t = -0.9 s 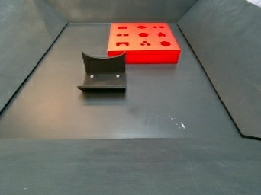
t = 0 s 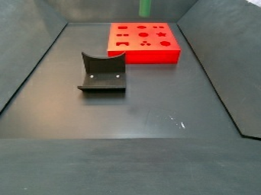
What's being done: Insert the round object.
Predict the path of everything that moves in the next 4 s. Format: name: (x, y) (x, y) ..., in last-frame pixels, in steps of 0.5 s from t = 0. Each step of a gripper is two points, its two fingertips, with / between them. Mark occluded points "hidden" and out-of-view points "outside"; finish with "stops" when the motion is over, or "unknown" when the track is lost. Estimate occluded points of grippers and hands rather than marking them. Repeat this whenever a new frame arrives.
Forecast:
green round peg: (145, 2) (146, 6) (146, 10) (146, 15) (145, 20) (143, 19) (143, 21) (143, 26) (143, 31)
robot gripper: outside outside (141, 4)/(153, 4) (140, 11)/(152, 11) (140, 16)/(152, 16) (137, 16)/(149, 16) (137, 18)/(150, 18) (138, 23)/(150, 23) (138, 28)/(149, 28)

